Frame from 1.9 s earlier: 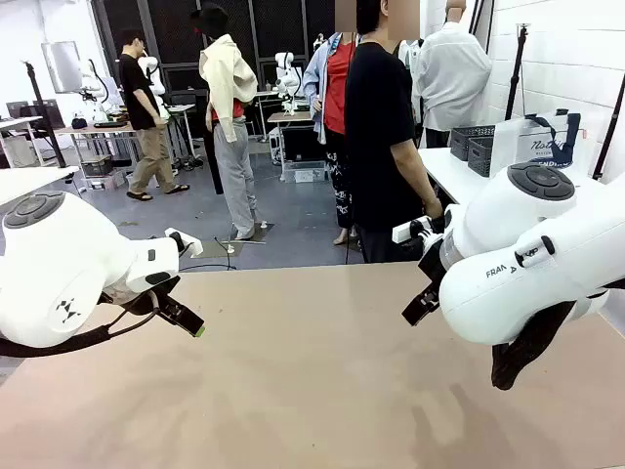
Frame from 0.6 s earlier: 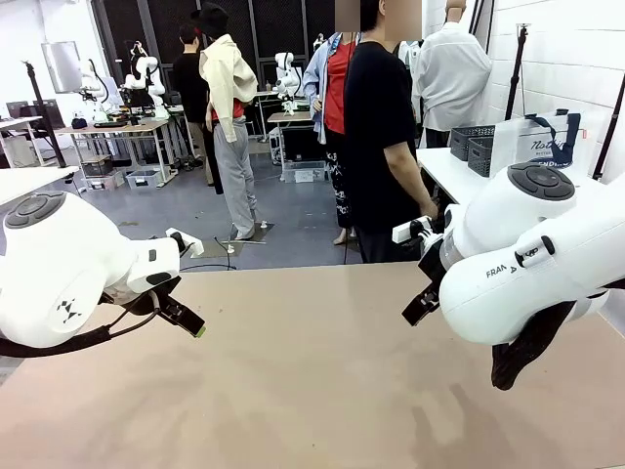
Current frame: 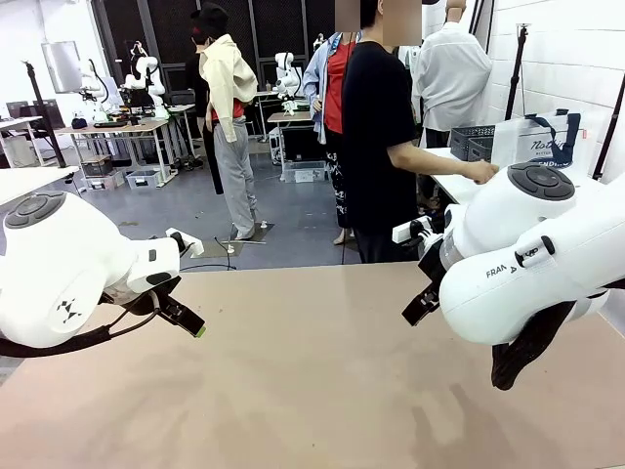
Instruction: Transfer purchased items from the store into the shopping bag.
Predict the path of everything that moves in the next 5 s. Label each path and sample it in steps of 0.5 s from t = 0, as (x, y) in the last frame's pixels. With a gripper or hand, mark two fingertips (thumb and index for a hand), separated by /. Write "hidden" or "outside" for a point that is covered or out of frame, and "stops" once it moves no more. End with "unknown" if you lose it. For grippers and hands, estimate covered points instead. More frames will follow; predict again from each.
translucent shopping bag with blue handles: (542, 156) (542, 156) (530, 142) (501, 146) (461, 170) (396, 207) (336, 254) (315, 282) (310, 291) stops
hand on the left: (495, 167)/(495, 176) (496, 163)/(501, 172) (481, 149)/(491, 161) (451, 151)/(462, 163) (406, 169)/(416, 181) (360, 191)/(363, 204) (316, 207)/(313, 226) (289, 222)/(287, 241) (302, 232)/(298, 247) (339, 240)/(330, 249) (370, 243)/(360, 253)
hand on the right: outside outside (457, 167)/(466, 177) (438, 157)/(448, 170) outside (404, 249)/(405, 266) (374, 262)/(379, 291) (354, 275)/(366, 314) (369, 267)/(383, 299) (402, 247)/(414, 264) (409, 238)/(417, 249)
robot's left gripper: (200, 334)/(170, 315) (200, 334)/(170, 315) (200, 334)/(170, 315) (200, 334)/(170, 315) (200, 334)/(170, 315) (200, 334)/(170, 315) (200, 334)/(170, 315) (200, 334)/(170, 315) (214, 348)/(186, 329) (208, 329)/(181, 311) (217, 285)/(193, 263)
robot's right gripper: (441, 298)/(409, 322) (441, 298)/(409, 322) (441, 298)/(409, 322) (441, 297)/(408, 320) (440, 295)/(408, 318) (441, 295)/(408, 318) (441, 295)/(408, 318) (441, 295)/(408, 318) (430, 305)/(398, 329) (435, 291)/(403, 314) (434, 243)/(402, 268)

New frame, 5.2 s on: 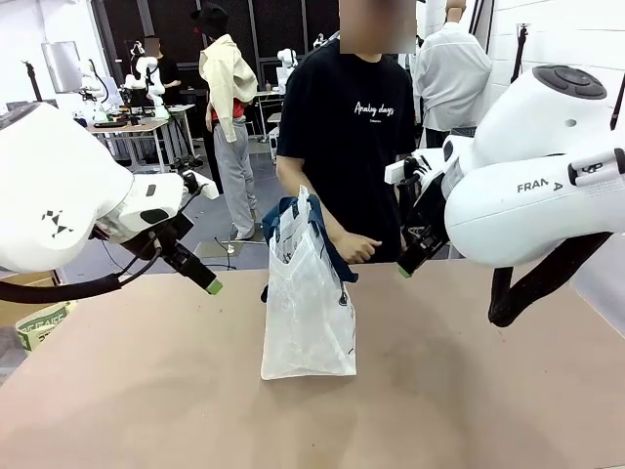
dark gray plastic basket: hidden hidden hidden (511, 155) (511, 155) (511, 155) (511, 155) (508, 145) (504, 147) (495, 160) (481, 175)
hand on the left: (381, 243)/(372, 255) (395, 238)/(393, 250) (403, 244)/(397, 255) (421, 226)/(415, 234) (432, 213)/(427, 223) (443, 214)/(437, 224) (445, 213)/(438, 223) (458, 170)/(465, 182) (461, 141)/(477, 161) (448, 147)/(461, 172) (433, 160)/(441, 184)
hand on the right: (404, 236)/(410, 248) (392, 195)/(402, 203) (399, 195)/(402, 204) outside outside (479, 144)/(478, 160) (478, 141)/(478, 159) (471, 132)/(474, 141) (458, 134)/(466, 139) (444, 145)/(452, 150) (430, 156)/(437, 162)
robot's left gripper: (217, 289)/(192, 267) (217, 295)/(192, 273) (227, 284)/(202, 267) (244, 247)/(215, 237) (255, 246)/(221, 247) (280, 213)/(242, 224) (289, 226)/(249, 236) (290, 226)/(251, 237) (287, 232)/(249, 242) (282, 243)/(257, 249) (271, 246)/(265, 248)
robot's right gripper: (434, 246)/(403, 272) (434, 251)/(402, 276) (408, 234)/(375, 251) (383, 198)/(351, 213) (380, 195)/(346, 208) (350, 188)/(315, 194) (335, 199)/(299, 205) (335, 203)/(298, 208) (339, 225)/(300, 232) (331, 227)/(302, 235) (331, 234)/(321, 238)

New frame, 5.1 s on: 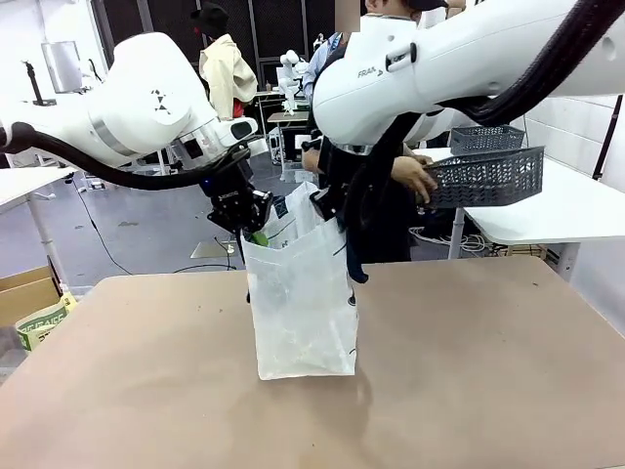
translucent shopping bag with blue handles: (303, 285) (306, 281) (309, 277) stops
dark gray plastic basket: (478, 178) (480, 214) (481, 250) (482, 286) (486, 298) stops
brown spiral notebook: hidden hidden hidden (476, 280) (479, 292) (480, 295) (476, 294) (471, 291) hidden (407, 193) (402, 190)
hand on the left: (430, 162)/(436, 187) (426, 185)/(429, 213) (423, 208)/(421, 239) (419, 232)/(413, 266) (421, 236)/(415, 271) (420, 238)/(416, 272) (420, 237)/(413, 270) (415, 221)/(409, 247) (399, 186)/(407, 196) (389, 178)/(388, 191) (384, 175)/(388, 190)
hand on the right: (427, 158)/(434, 164) (435, 182)/(445, 190) (442, 206)/(457, 216) (450, 230)/(469, 241) (457, 215)/(470, 231) (462, 231)/(484, 249) (468, 281)/(509, 294) (466, 253)/(489, 261) (440, 188)/(438, 201) (463, 254)/(483, 268) (437, 299)/(467, 309)
robot's left gripper: (266, 247)/(263, 248) (247, 250)/(246, 250) (235, 254)/(235, 254) stops
robot's right gripper: (335, 233)/(329, 235) (358, 223)/(358, 223) (373, 226)/(372, 226) (379, 225)/(378, 225) (383, 227)/(383, 228) stops

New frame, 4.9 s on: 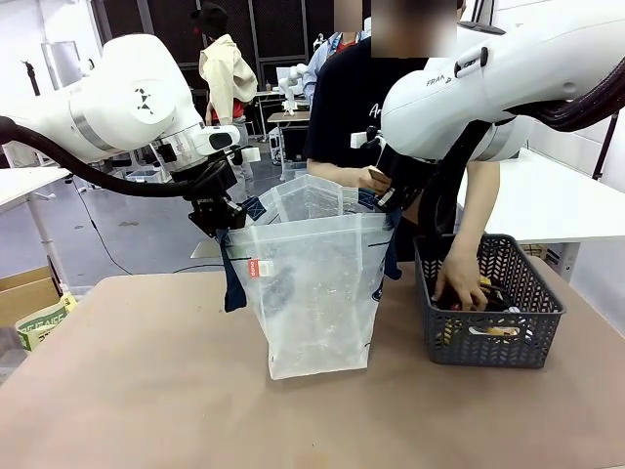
brown spiral notebook: (402, 190) (399, 191) (395, 192) (357, 160) (318, 170) (319, 240) (320, 323) (320, 323) (320, 329) stops
red and black hand tool: (460, 309) (457, 303) (497, 238) (471, 191) hidden (371, 149) (356, 139) (321, 227) (323, 344) (326, 349) (327, 350)
yellow and black screwdriver: (447, 325) (459, 326) (461, 324) stops
hand on the left: (385, 175)/(389, 190) (380, 173)/(383, 191) (387, 183)/(377, 191) (333, 151)/(320, 168) (287, 166)/(262, 182) (286, 202)/(267, 219) (301, 182)/(288, 202) (280, 152)/(275, 171) (303, 166)/(302, 181) (379, 184)/(377, 196) (415, 220)/(413, 233)
hand on the right: (436, 298)/(466, 310) (442, 301)/(470, 308) (486, 230)/(492, 248) (448, 178)/(448, 196) (402, 161)/(399, 176) (370, 141)/(364, 156) (361, 123)/(352, 145) (302, 206)/(316, 231) (309, 144)/(301, 166) (449, 231)/(463, 244) (477, 258)/(493, 267)

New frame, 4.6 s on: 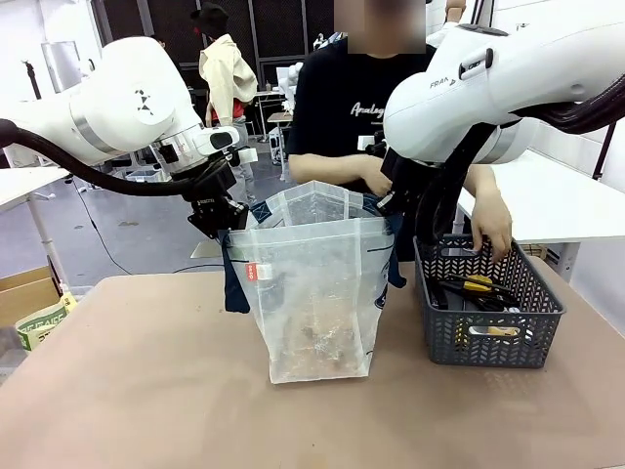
yellow tape measure: (478, 283) hidden hidden hidden (475, 249) (468, 232) hidden (307, 175) (327, 317) (336, 319) (338, 318)
slim black hand tool: (481, 284) (482, 286) (483, 288) (481, 286) (475, 269) (484, 251) hidden (325, 189) (322, 265) (318, 322) (317, 322)
yellow and black screwdriver: (461, 324) (465, 323) (470, 322) (469, 311) (451, 271) hidden (329, 140) (296, 128) (290, 120) (301, 181) (313, 274)
roll of tape in clear dispenser: (498, 331) (503, 333) (508, 335) (512, 337) stops
hand on the left: (394, 188)/(393, 199) (420, 228)/(418, 241) (445, 269)/(443, 283) (466, 290)/(463, 306) (454, 236)/(451, 252) (389, 179)/(394, 192) (325, 134)/(336, 149) (299, 132)/(303, 146) (295, 127)/(297, 140) (311, 175)/(302, 188) (326, 181)/(323, 188)
hand on the right: (477, 248)/(495, 260) (477, 260)/(493, 269) (477, 273)/(491, 279) (476, 277)/(488, 283) (473, 248)/(485, 267) (465, 217)/(477, 235) (408, 173)/(414, 188) (330, 175)/(343, 198) (312, 182)/(336, 218) (353, 180)/(365, 202) (411, 195)/(416, 208)

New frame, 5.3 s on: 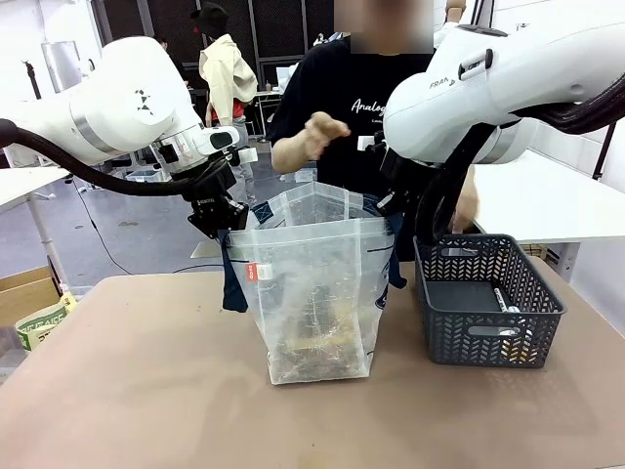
roll of tape in clear dispenser: (514, 338) (514, 338) (510, 339) (502, 340) hidden (321, 159) (302, 228) (300, 352) (302, 356) stops
white marker pen: (502, 303) (502, 303) (499, 303) (495, 305) (498, 313) hidden (325, 201) (330, 342) stops
hand on the left: (329, 136)/(349, 132) (430, 226)/(426, 239) (488, 301)/(482, 316) (473, 293)/(479, 308) (389, 178)/(392, 190) (314, 150)/(317, 166) (298, 182)/(291, 200) (309, 184)/(293, 204) (313, 200)/(301, 217) (316, 217)/(309, 230) (321, 217)/(314, 230)
hand on the right: (450, 216)/(457, 234) (475, 276)/(489, 284) (484, 288)/(497, 295) (488, 302)/(505, 309) (480, 278)/(495, 289) (406, 169)/(409, 186) (328, 159)/(335, 192) (333, 168)/(343, 221) (389, 204)/(396, 238) (444, 240)/(450, 254) (447, 241)/(454, 255)

